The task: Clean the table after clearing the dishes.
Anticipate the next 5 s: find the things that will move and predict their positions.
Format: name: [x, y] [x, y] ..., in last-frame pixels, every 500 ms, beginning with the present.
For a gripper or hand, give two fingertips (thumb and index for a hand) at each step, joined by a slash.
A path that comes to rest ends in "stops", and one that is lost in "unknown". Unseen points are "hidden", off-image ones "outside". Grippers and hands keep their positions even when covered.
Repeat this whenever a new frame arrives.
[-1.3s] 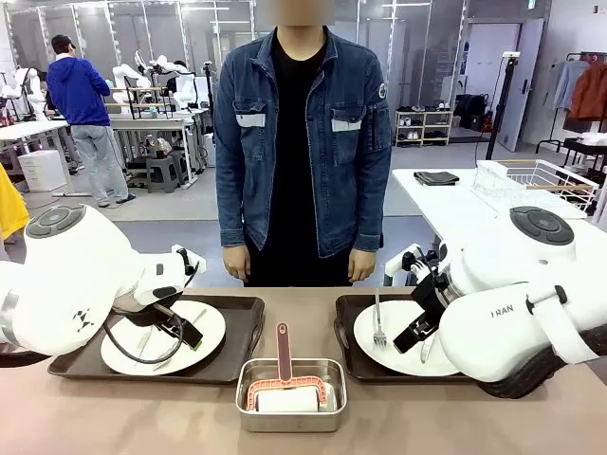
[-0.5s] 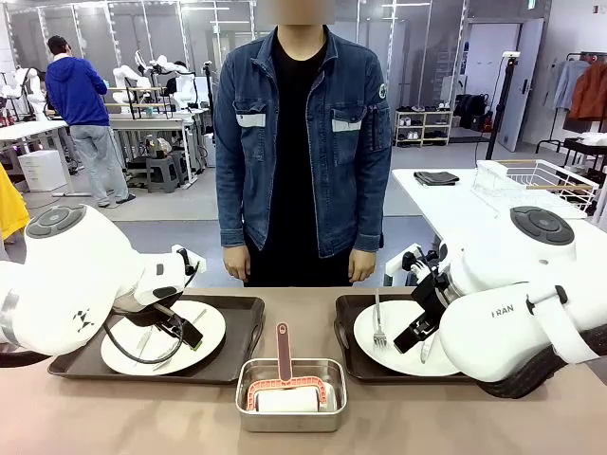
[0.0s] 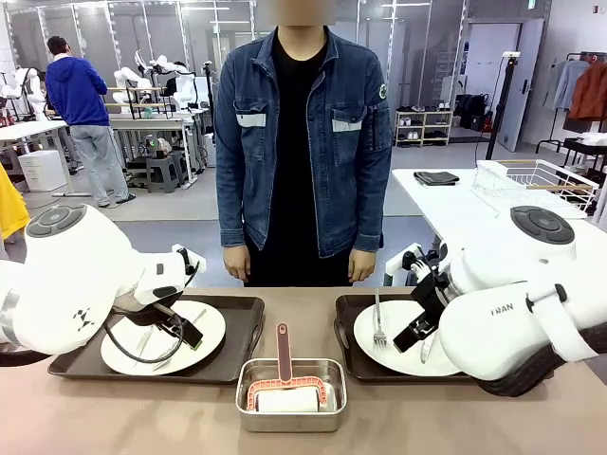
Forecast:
dark brown tray: [442, 338] [442, 338] [442, 338] [442, 338] [442, 338] [442, 338] [442, 338] [442, 338] [442, 338] [440, 337] [436, 315]
white plate: [415, 337] [415, 337] [415, 337] [415, 337] [415, 337] [415, 337] [415, 337] [415, 337] [415, 337] [414, 337] [417, 316]
silver fork: [378, 319] [378, 319] [378, 319] [378, 319] [378, 319] [378, 319] [378, 319] [378, 319] [378, 319] [377, 319] [383, 303]
silver table knife: [433, 332] [433, 332] [433, 332] [433, 332] [433, 332] [433, 332] [433, 332] [433, 332] [433, 332] [432, 331] [431, 311]
hand on the left: [249, 274]/[245, 282] [249, 274]/[245, 281] [249, 273]/[245, 281] [249, 273]/[245, 281] [251, 273]/[248, 281] [253, 272]/[250, 281] [270, 272]/[269, 281] [292, 272]/[292, 282] [313, 290]/[315, 305] [330, 311]/[329, 333] [353, 298]/[351, 320]
hand on the right: [350, 275]/[353, 282] [350, 275]/[353, 282] [351, 275]/[353, 282] [351, 275]/[354, 281] [353, 274]/[355, 281] [354, 274]/[356, 281] [386, 269]/[387, 277] [426, 263]/[425, 273] [475, 273]/[479, 285] [503, 298]/[515, 310] [489, 287]/[501, 298]
robot's left gripper: [195, 346]/[165, 325] [198, 323]/[174, 310] [140, 273]/[140, 290] [38, 272]/[47, 298] outside outside stops
robot's right gripper: [432, 325]/[401, 348] [410, 304]/[381, 314] [423, 301]/[413, 284] [513, 310]/[512, 279] outside stops

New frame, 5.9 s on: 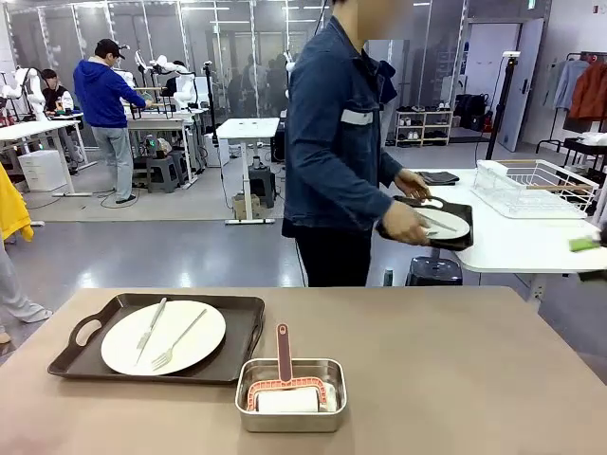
dark brown tray: [428, 223] hidden hidden [457, 200] [457, 200] [457, 200] [457, 200] [457, 200] [457, 200] [457, 200] hidden
white plate: [435, 224] hidden hidden [456, 200] [456, 200] [456, 200] [456, 200] [456, 200] [456, 200] hidden hidden
silver fork: [420, 230] hidden hidden hidden [453, 204] hidden hidden hidden hidden hidden [498, 148]
silver table knife: [435, 223] hidden hidden hidden [454, 196] [454, 196] [454, 196] [454, 196] [454, 196] hidden hidden
hand on the left: [428, 226]/[426, 242] outside outside [472, 205]/[469, 215] [464, 203]/[465, 209] [457, 196]/[457, 201] [454, 187]/[450, 192] outside outside outside [497, 145]/[497, 154]
robot's right gripper: [579, 279]/[571, 248] [470, 270]/[456, 245] [395, 274]/[372, 261] [343, 287]/[324, 300] [301, 299]/[290, 316] [303, 306]/[295, 324] [303, 306]/[295, 324] [298, 298]/[294, 316] [287, 303]/[287, 318] [283, 313]/[286, 322] [285, 331]/[286, 336]

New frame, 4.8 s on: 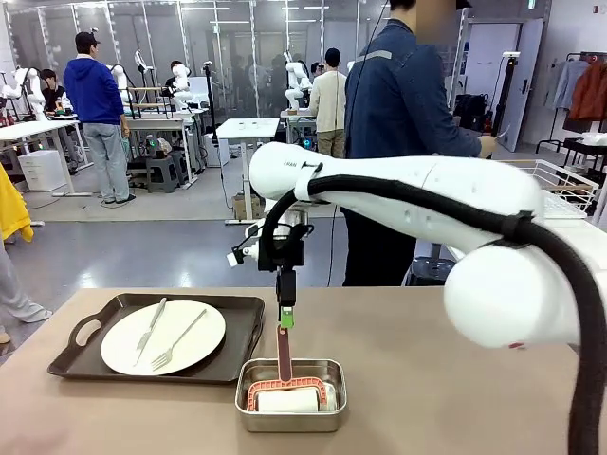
pink lint roller: [285, 377] [285, 377] [285, 377] [285, 376] [285, 374] [296, 323] [322, 280] [350, 255] [370, 262] [381, 260] [379, 258]
silver fork: [497, 136] [500, 165] [499, 169] [499, 169] [499, 169] hidden hidden [499, 169] [499, 169] hidden hidden
dark grey cloth: hidden hidden [442, 152] [445, 159] [448, 165] hidden hidden hidden hidden hidden [436, 158]
hand on the left: [494, 139]/[495, 147] [502, 154]/[499, 165] [455, 190]/[451, 196] [457, 172]/[454, 181] [460, 155]/[457, 166] outside outside [469, 147]/[467, 159] [494, 141]/[491, 150] outside outside
robot's right gripper: [285, 322]/[286, 328] [284, 342]/[286, 346] [288, 358]/[289, 359] [285, 350]/[285, 350] [286, 343]/[286, 344] [303, 288]/[300, 289] [333, 239]/[327, 238] [369, 231]/[361, 227] [401, 243]/[394, 235] [409, 250]/[403, 241] [406, 245]/[400, 237]

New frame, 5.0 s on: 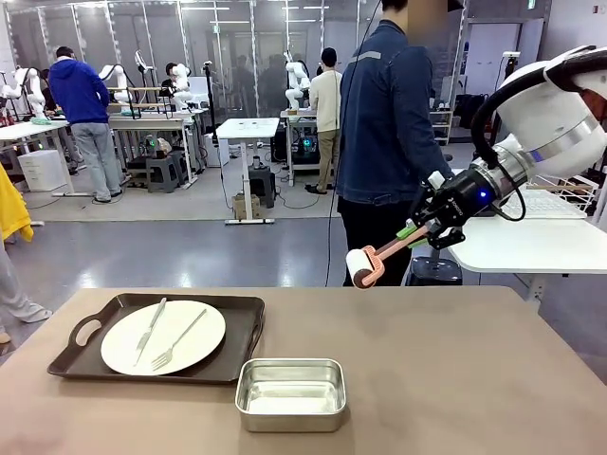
pink lint roller: [379, 258] [370, 285] [368, 305] [364, 321] [359, 336] [369, 343] [399, 346] [457, 346] [514, 344] [550, 318] [563, 296]
white plate: hidden hidden hidden hidden hidden hidden [548, 133] hidden hidden [554, 172] [554, 172]
dark grey cloth: [436, 158] hidden hidden hidden hidden hidden [433, 153] [428, 161] [426, 165] [432, 172] [434, 176]
hand on the left: outside outside outside outside outside outside [554, 118]/[561, 113] [550, 130]/[557, 126] [531, 159]/[537, 161] [432, 211]/[442, 219] [390, 235]/[400, 241]
robot's right gripper: [406, 245]/[400, 237] [394, 265]/[384, 260] [387, 276]/[376, 273] [378, 302]/[366, 300] [374, 318]/[363, 316] [374, 323]/[363, 320] [414, 330]/[403, 325] [480, 327]/[469, 324] [541, 321]/[528, 320] [563, 302]/[549, 301] [583, 267]/[568, 266]

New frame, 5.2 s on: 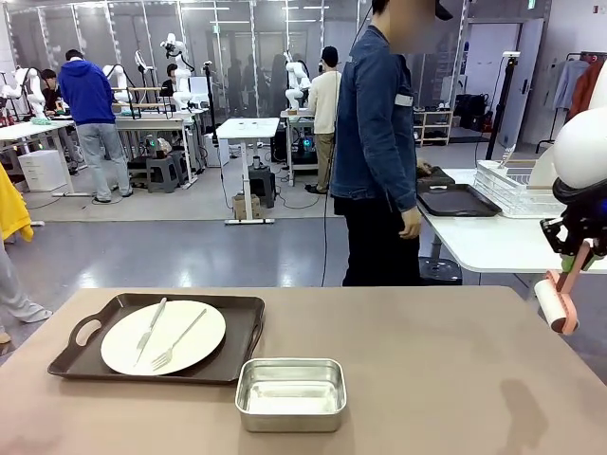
pink lint roller: [563, 293] [564, 292] [564, 292] [526, 267] [437, 256] [323, 267] [286, 283] [294, 304] [289, 357] [287, 361] [285, 364]
hand on the left: [401, 234]/[410, 238] [389, 236]/[397, 241] [361, 244]/[358, 250] [288, 252]/[285, 260] [249, 261]/[246, 271] [255, 270]/[251, 280] [255, 276]/[249, 286] [230, 281]/[225, 288] stops
hand on the right: [424, 172]/[432, 172] [427, 167]/[435, 164] [396, 215]/[398, 222] [372, 237]/[373, 245] [359, 259]/[362, 267] [364, 274]/[368, 283] [365, 282]/[369, 288] [340, 282]/[343, 288] [338, 282]/[341, 288] [340, 282]/[344, 288] [343, 282]/[347, 288]
robot's right gripper: [581, 268]/[566, 268] [582, 267]/[568, 266] [582, 267]/[568, 266] [580, 264]/[566, 264] [455, 218]/[444, 223] [306, 249]/[301, 259] [296, 253]/[292, 263] [299, 270]/[296, 280] [290, 322]/[288, 332] [279, 341]/[277, 350] [284, 340]/[282, 349]

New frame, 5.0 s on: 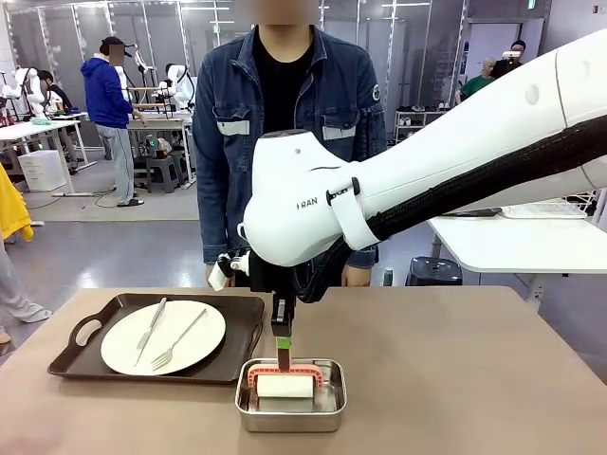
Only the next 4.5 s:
robot's right gripper: [284, 340]/[282, 349] [290, 323]/[285, 347] [291, 311]/[286, 343] [290, 307]/[284, 340] [291, 305]/[285, 338] [291, 305]/[285, 338] [292, 304]/[285, 337] [327, 271]/[312, 286] [398, 288]/[386, 277] [498, 318]/[501, 298]

